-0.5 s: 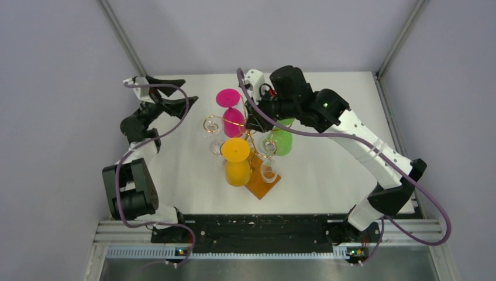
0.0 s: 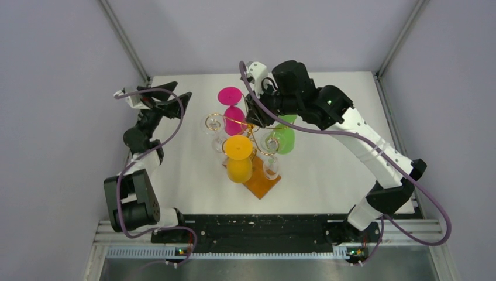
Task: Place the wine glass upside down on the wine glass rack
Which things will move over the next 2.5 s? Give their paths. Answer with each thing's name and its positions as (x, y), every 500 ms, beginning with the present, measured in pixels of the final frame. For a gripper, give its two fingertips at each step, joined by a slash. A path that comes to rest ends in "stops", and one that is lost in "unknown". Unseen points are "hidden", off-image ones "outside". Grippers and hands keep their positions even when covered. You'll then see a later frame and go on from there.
robot's left gripper: (176, 82)/(190, 91) (174, 81)/(187, 90) (168, 82)/(178, 84) (148, 90)/(165, 81) (166, 121)/(184, 113) (170, 134)/(188, 125)
robot's right gripper: (247, 119)/(250, 114) (245, 119)/(248, 114) (249, 107)/(259, 97) (331, 88)/(347, 88) (328, 133)/(348, 135) (328, 141)/(350, 145)

